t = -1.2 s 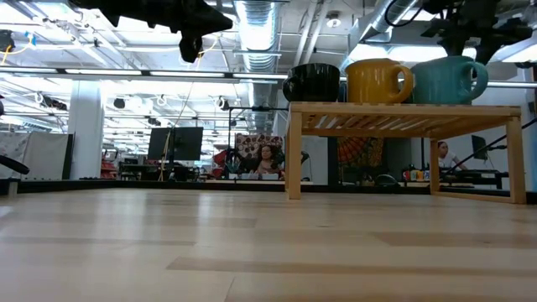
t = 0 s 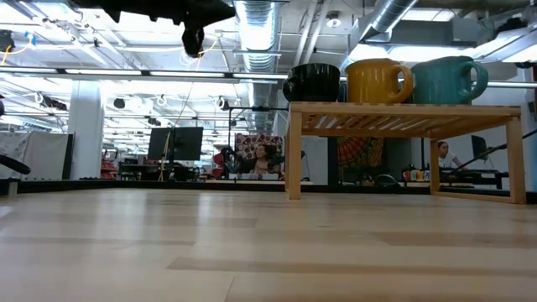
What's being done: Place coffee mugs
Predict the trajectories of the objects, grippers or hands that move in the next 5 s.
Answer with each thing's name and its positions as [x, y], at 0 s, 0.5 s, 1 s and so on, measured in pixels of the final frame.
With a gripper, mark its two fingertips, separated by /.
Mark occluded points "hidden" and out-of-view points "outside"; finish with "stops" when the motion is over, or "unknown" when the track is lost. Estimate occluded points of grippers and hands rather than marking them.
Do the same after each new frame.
robot's left gripper: [236, 14]/[236, 14] [239, 4]/[239, 4] outside [179, 9]/[179, 9] [148, 28]/[148, 28] [134, 41]/[134, 41] [136, 80]/[136, 80] stops
robot's right gripper: outside outside outside outside outside outside outside [447, 12]/[446, 13] [443, 42]/[442, 42] [438, 66]/[436, 67] [438, 70]/[435, 72]

